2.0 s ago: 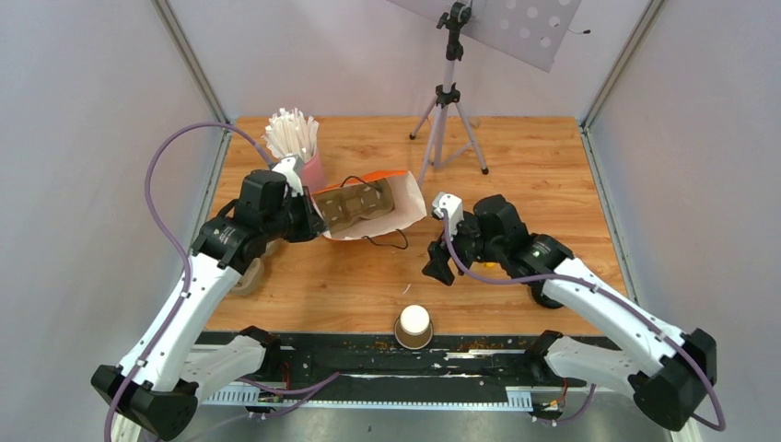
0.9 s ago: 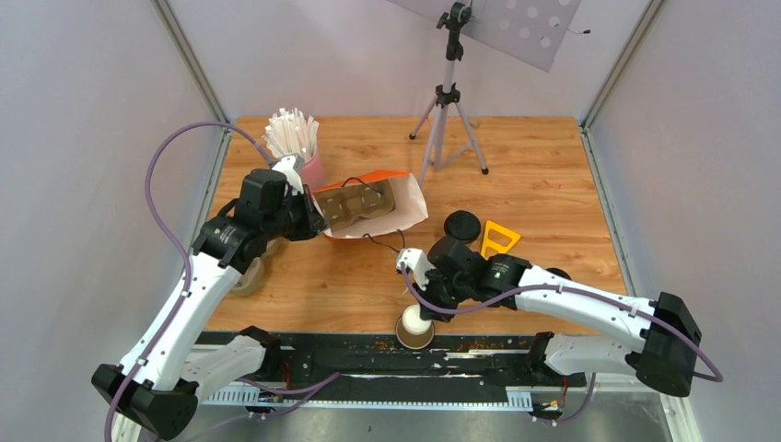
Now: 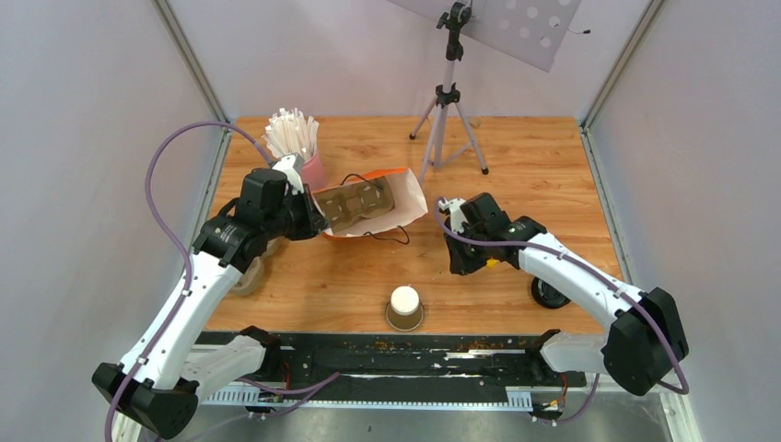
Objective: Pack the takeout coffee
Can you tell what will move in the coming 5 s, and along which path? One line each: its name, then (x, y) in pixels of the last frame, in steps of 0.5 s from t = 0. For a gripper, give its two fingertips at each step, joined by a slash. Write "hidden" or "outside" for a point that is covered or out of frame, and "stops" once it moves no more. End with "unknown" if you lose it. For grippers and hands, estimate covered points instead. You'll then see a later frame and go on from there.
orange paper bag: (370, 203) (370, 200) (371, 201) (371, 200) (373, 199) (373, 197) (364, 190) (353, 182) (351, 182) stops
brown cardboard cup carrier: (355, 204) (356, 202) (357, 201) (358, 201) (357, 199) (357, 197) (350, 194) (342, 190) stops
brown coffee cup with black lid: (404, 309) (399, 311) (401, 310) (413, 301) (425, 294) hidden hidden hidden hidden (429, 259) (433, 264)
robot's right gripper: (451, 271)/(454, 269) (412, 282)/(413, 279) (408, 300)/(409, 299) (429, 284)/(430, 282) (450, 271)/(462, 264) (424, 280)/(447, 266) (404, 282)/(431, 268) (406, 254)/(433, 245) (412, 231)/(438, 226) (409, 237)/(433, 232) (416, 243)/(427, 240)

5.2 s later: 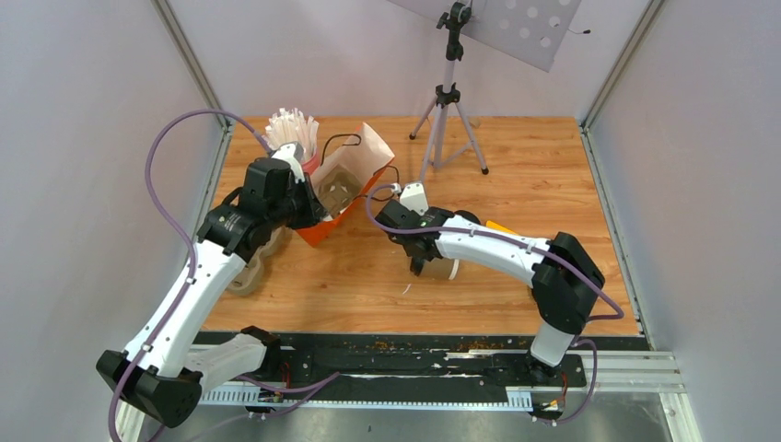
brown coffee cup with black lid: (434, 266) (445, 275) (451, 283) (460, 289) (459, 287) (436, 290) (403, 294) (415, 286) stops
robot's right gripper: (420, 244)/(429, 242) (423, 247)/(432, 245) (425, 267)/(445, 256) (451, 290)/(469, 279) (461, 291)/(471, 284) (457, 290)/(464, 284) (416, 301)/(422, 300) (421, 293)/(435, 298) (417, 258)/(442, 251) (413, 281)/(434, 257) (408, 289)/(427, 260)

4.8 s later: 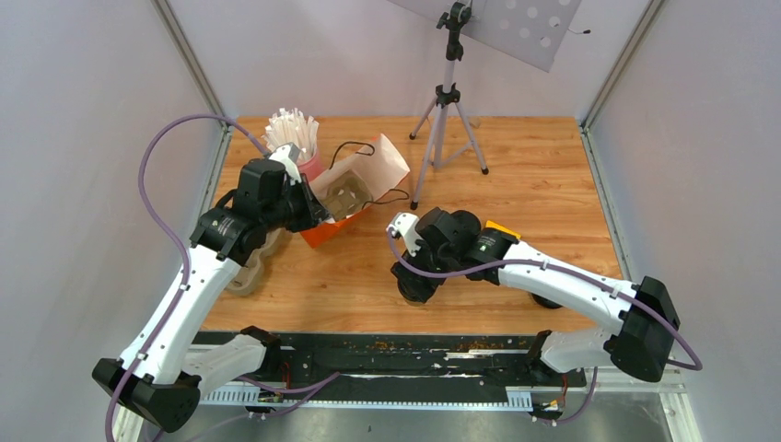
orange paper bag: (353, 189) (352, 189) (353, 191) (358, 195) (367, 200) (376, 206) (385, 218) (375, 214) (371, 210) (366, 210) (361, 210)
brown cardboard cup carrier: (343, 199) (343, 200) (344, 200) (350, 203) (361, 207) (371, 212) (383, 222) (374, 219) (369, 216) (365, 216) (361, 216)
brown coffee cup with black lid: (417, 283) (417, 284) (417, 284) (423, 265) (434, 227) (445, 190) (437, 178) (409, 202) (398, 212) (384, 214) (371, 217)
robot's left gripper: (330, 213)/(330, 213) (329, 215)/(329, 215) (329, 215)/(329, 215) (328, 215)/(328, 215) (331, 215)/(331, 215) (352, 217)/(352, 217) (357, 228)/(357, 228) (345, 219)/(345, 219) (320, 206)/(328, 205) (314, 209)/(328, 204) (305, 216)/(321, 211)
robot's right gripper: (409, 291)/(428, 262) (406, 295)/(423, 265) (406, 296)/(423, 266) (409, 292)/(425, 266) (419, 289)/(436, 265) (440, 205)/(471, 185) (428, 186)/(458, 160) (406, 215)/(427, 186) (387, 226)/(403, 196) (370, 230)/(382, 199) (356, 222)/(367, 193)

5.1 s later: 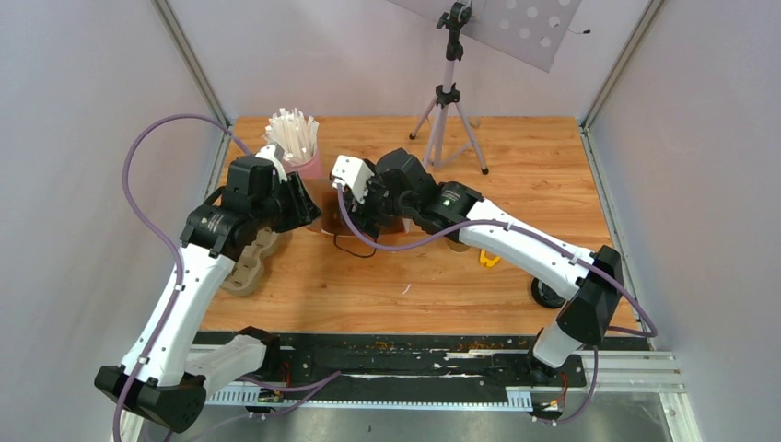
orange paper bag: (360, 210) (355, 212) (352, 215) (357, 218) (367, 224) (377, 234) (381, 252) (379, 253) stops
robot's left gripper: (305, 216)/(320, 212) (302, 201)/(318, 196) (286, 205)/(300, 202) (306, 198)/(306, 198) (335, 215)/(335, 215) (332, 221)/(333, 221) (315, 248)/(333, 249) (315, 256)/(329, 257) (323, 266)/(323, 266) stops
robot's right gripper: (354, 222)/(366, 192) (359, 230)/(369, 199) (361, 231)/(370, 199) (372, 236)/(381, 203) (391, 250)/(392, 215) (385, 258)/(380, 225) (381, 273)/(375, 242) (369, 270)/(367, 238) stops

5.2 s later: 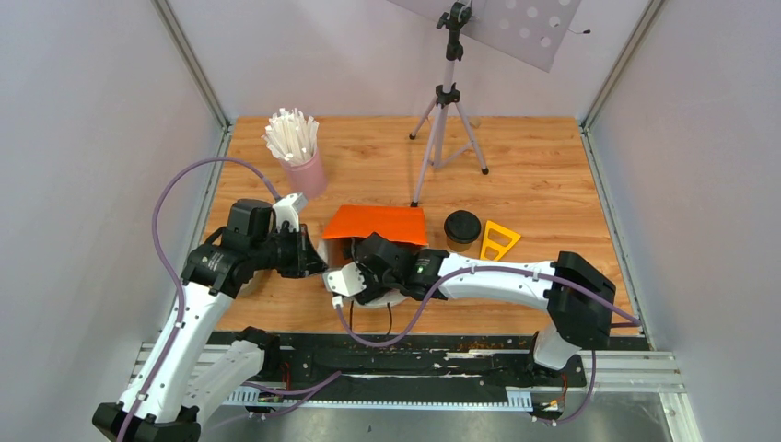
orange paper bag: (372, 254) (371, 253) (370, 251) (372, 247) (374, 243) (375, 241) stops
robot's right gripper: (375, 270)/(367, 242) (380, 265)/(373, 237) (379, 266)/(373, 237) (384, 263)/(379, 233) (396, 257)/(389, 228) (401, 250)/(392, 222) (403, 244)/(391, 216) (404, 244)/(394, 216) (401, 243)/(393, 215) stops

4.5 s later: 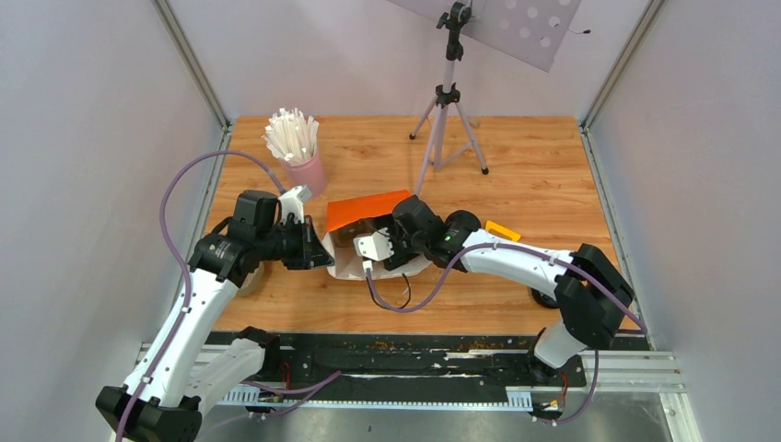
robot's right gripper: (399, 240)/(392, 212) (399, 239)/(392, 210) (400, 241)/(392, 209) (399, 246)/(391, 213) (399, 245)/(392, 211) (396, 243)/(391, 210) (394, 243)/(390, 216) (390, 233)/(389, 224) (384, 227)/(384, 224) (386, 219)/(386, 217) (388, 216)/(388, 214)

